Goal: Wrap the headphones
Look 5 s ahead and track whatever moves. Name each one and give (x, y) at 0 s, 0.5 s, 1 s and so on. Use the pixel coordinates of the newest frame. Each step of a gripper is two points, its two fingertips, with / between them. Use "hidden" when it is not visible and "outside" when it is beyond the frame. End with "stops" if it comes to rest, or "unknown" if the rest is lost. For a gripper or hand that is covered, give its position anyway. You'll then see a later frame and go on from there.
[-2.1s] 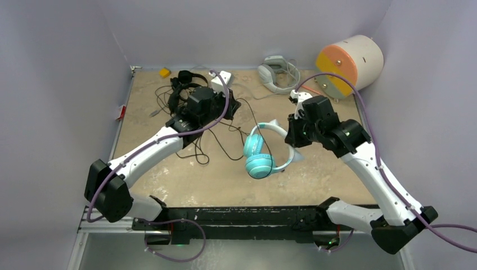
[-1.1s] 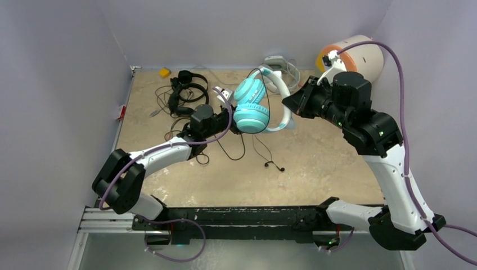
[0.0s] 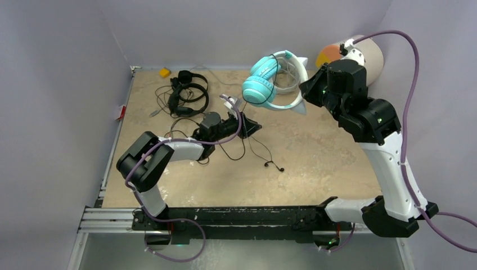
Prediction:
teal cat-ear headphones: (273, 81) (275, 85) (276, 95) (281, 88) (286, 80) (290, 71) (293, 63) (294, 61) (294, 61) (308, 45) (319, 28)
thin black cord with earbuds: (257, 116) (256, 119) (259, 124) (265, 119) (271, 113) (273, 108) (274, 104) (272, 102) (272, 100) (281, 105) (286, 100)
robot's left gripper: (259, 124)/(262, 126) (271, 136)/(274, 139) (262, 140)/(265, 142) (255, 149)/(263, 156) (248, 140)/(258, 149) (246, 121)/(260, 133) (253, 126)/(266, 137) (268, 124)/(278, 135) (274, 129)/(278, 132) (272, 152)/(272, 152) (264, 161)/(264, 162)
robot's right gripper: (304, 84)/(305, 85) (309, 88)/(310, 89) (308, 99)/(309, 100) (313, 99)/(314, 99) (316, 93)/(317, 94) (319, 82)/(320, 83) (323, 71)/(324, 72) (323, 70)/(324, 71) (322, 70)/(323, 71) (342, 59)/(343, 60) (353, 44)/(354, 45)

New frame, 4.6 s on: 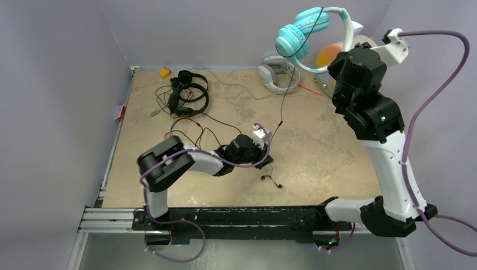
teal cat-ear headphones: (313, 39) (322, 24) (310, 43) (294, 80) (279, 106) (264, 133) (260, 143) (257, 143) (258, 126) (265, 100) (265, 99)
thin black cord with earbuds: (284, 107) (287, 97) (280, 109) (260, 121) (256, 117) (252, 114) (248, 119) (248, 122) (253, 117) (256, 105) (256, 109)
robot's left gripper: (272, 159)/(273, 159) (260, 171)/(261, 172) (248, 175)/(249, 175) (231, 154)/(232, 155) (249, 133)/(250, 134) (251, 80)/(252, 81) (249, 62)/(250, 62) (231, 67)/(232, 68) (239, 92)/(240, 92) (246, 107)/(247, 107) (252, 120)/(252, 120)
robot's right gripper: (343, 53)/(345, 54) (357, 41)/(358, 42) (342, 53)/(343, 54) (325, 82)/(326, 82) (308, 109)/(309, 109) (289, 128)/(291, 128) (276, 138)/(277, 138) (279, 136)/(280, 135) (284, 122)/(285, 122) (289, 108)/(290, 109) (294, 93)/(295, 94)

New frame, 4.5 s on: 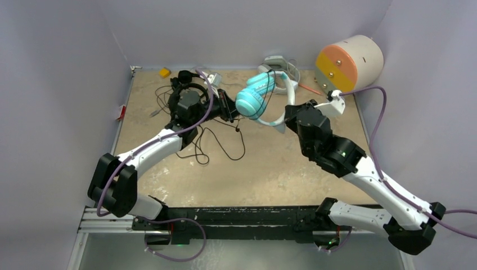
teal cat-ear headphones: (265, 98) (265, 99) (265, 101) (266, 108) (269, 124) (267, 124) (264, 122) (262, 114) (262, 95) (262, 80) (262, 79)
thin black cord with earbuds: (256, 104) (256, 109) (256, 114) (257, 122) (262, 133) (261, 135) (259, 134) (258, 124) (258, 102) (260, 88) (261, 87)
robot's left gripper: (248, 108)/(248, 108) (252, 121)/(252, 121) (254, 130)/(254, 130) (258, 134)/(258, 134) (263, 128)/(264, 128) (243, 125)/(252, 127) (234, 126)/(249, 131) (226, 142)/(238, 151) (227, 134)/(240, 147) (238, 117)/(252, 132) (257, 110)/(266, 129)
robot's right gripper: (289, 106)/(290, 107) (295, 93)/(296, 93) (296, 96)/(297, 96) (291, 116)/(292, 117) (289, 131)/(290, 131) (290, 127)/(291, 128) (284, 123)/(285, 123) (287, 115)/(288, 115) (291, 93)/(293, 93) (292, 79)/(293, 79) (292, 78)/(294, 78)

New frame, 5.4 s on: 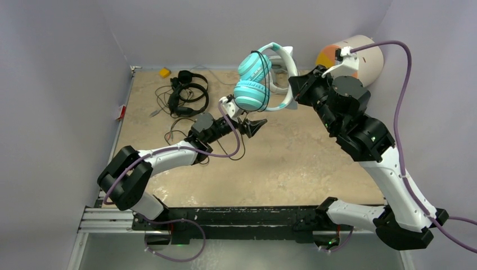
teal cat-ear headphones: (262, 79) (264, 79) (266, 78) (262, 75) (269, 103) (269, 122) (268, 142) (267, 148) stops
thin black cord with earbuds: (261, 87) (262, 86) (263, 85) (257, 91) (258, 116) (260, 130) (262, 143) (264, 149) (266, 153) (265, 152) (263, 150)
robot's left gripper: (256, 104)/(266, 119) (257, 108)/(258, 109) (260, 114)/(261, 115) (265, 131)/(265, 132) (263, 142)/(264, 142) (265, 160)/(266, 160) (270, 161)/(272, 161) (272, 156)/(275, 155) (268, 149)/(271, 147) (246, 141)/(255, 144) (228, 141)/(245, 145)
robot's right gripper: (293, 77)/(294, 77) (293, 76)/(295, 77) (299, 77)/(301, 78) (292, 77)/(294, 78) (290, 107)/(291, 107) (292, 145)/(293, 146) (287, 151)/(290, 153) (285, 149)/(288, 150) (285, 146)/(292, 150) (279, 152)/(289, 154) (280, 173)/(289, 173)

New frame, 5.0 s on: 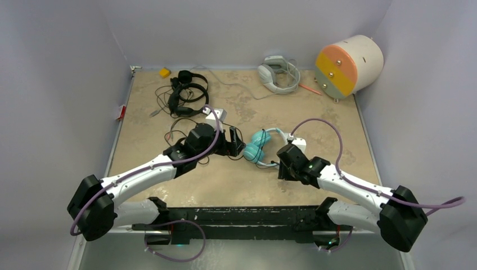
teal cat-ear headphones: (265, 148) (265, 148) (265, 148) (265, 148) (265, 148) (265, 149) (265, 151) (274, 137) stops
thin black cord with earbuds: (263, 150) (263, 150) (263, 150) (263, 150) (263, 150) (263, 151) (263, 151) (274, 135) stops
robot's left gripper: (228, 141)/(245, 145) (228, 143)/(244, 146) (228, 143)/(244, 147) (231, 145)/(245, 149) (229, 144)/(243, 148) (200, 136)/(218, 134) (195, 139)/(213, 136) stops
robot's right gripper: (280, 173)/(289, 174) (281, 175)/(286, 175) (282, 173)/(284, 173) (275, 160)/(277, 160) (268, 153)/(279, 152) (237, 140)/(245, 137) (238, 149)/(238, 149) (280, 153)/(280, 153) (294, 148)/(294, 148) (257, 123)/(257, 123) (248, 117)/(248, 117)

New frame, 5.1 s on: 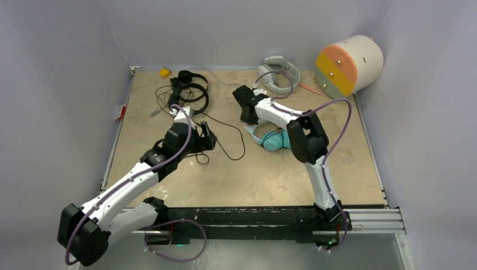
teal cat-ear headphones: (273, 135) (293, 160) (294, 168) (296, 175) (299, 180) (307, 180) (314, 180) stops
thin black cord with earbuds: (274, 133) (295, 156) (297, 165) (299, 174) (303, 180) (309, 181) (315, 182) stops
long black headset cable: (204, 139) (204, 139) (204, 139) (204, 139) (204, 139) (204, 139) (204, 139) (204, 139) (209, 140) (248, 147) (245, 146)
robot's left gripper: (197, 140)/(216, 138) (198, 140)/(216, 138) (198, 139)/(216, 137) (196, 140)/(214, 138) (194, 142)/(213, 139) (190, 145)/(209, 140) (191, 146)/(209, 141) (195, 151)/(214, 149) (219, 154)/(220, 154) (258, 148)/(259, 148) (215, 131)/(235, 130)
robot's right gripper: (250, 122)/(250, 122) (280, 138)/(280, 138) (286, 143)/(286, 143) (259, 162)/(259, 162) (280, 183)/(280, 183) (296, 177)/(296, 177) (285, 162)/(287, 162) (270, 157)/(279, 156) (269, 155)/(278, 154) (275, 157)/(284, 157) (269, 158)/(278, 158)

